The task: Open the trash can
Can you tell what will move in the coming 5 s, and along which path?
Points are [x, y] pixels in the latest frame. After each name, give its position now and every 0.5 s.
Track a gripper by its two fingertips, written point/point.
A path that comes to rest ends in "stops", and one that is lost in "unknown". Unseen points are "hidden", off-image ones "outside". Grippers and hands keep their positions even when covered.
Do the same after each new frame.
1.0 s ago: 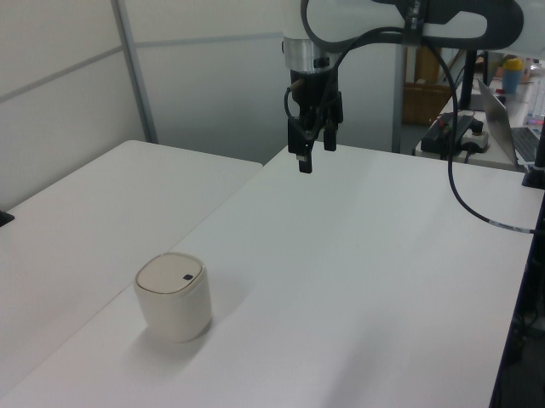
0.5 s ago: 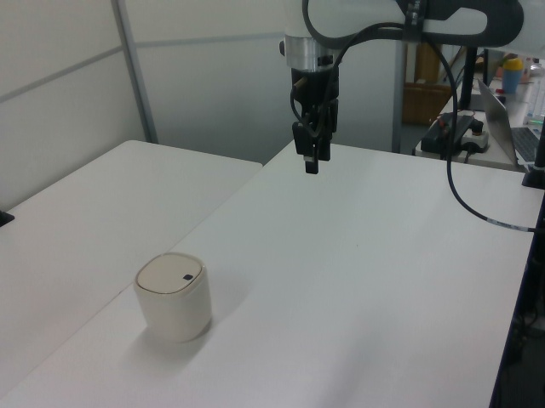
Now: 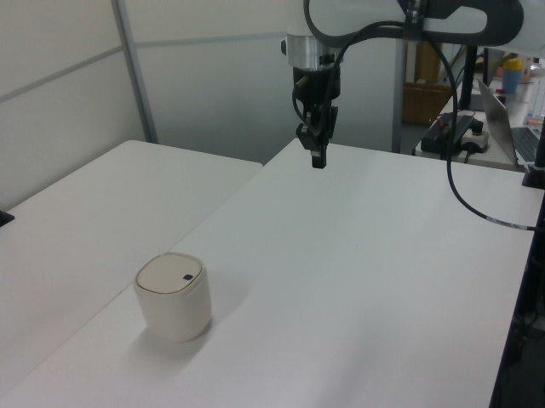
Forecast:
cream trash can lid: [169, 273] [169, 273] [169, 273] [169, 273] [169, 273] [169, 273] [169, 273] [156, 259] [147, 248] stops
gripper: [320, 166]/[319, 168] [302, 177]/[302, 177] [242, 215]/[241, 215] [213, 248]/[213, 248] [198, 267]/[198, 267] [185, 272]/[185, 272] [185, 275]/[185, 275] [178, 256]/[178, 257] [202, 209]/[202, 209] [262, 188]/[261, 188] [291, 178]/[291, 178]

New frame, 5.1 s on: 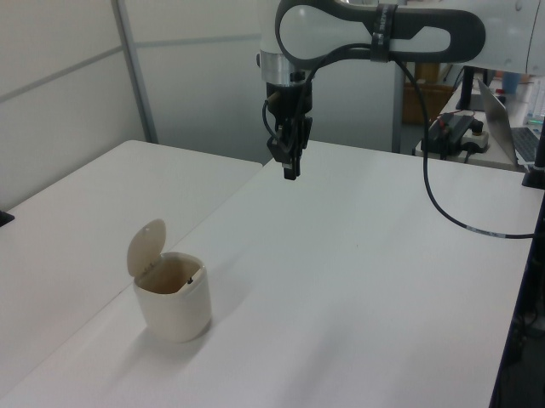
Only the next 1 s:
gripper: [294, 176]/[291, 179] [304, 163]/[291, 178] [308, 154]/[288, 176]

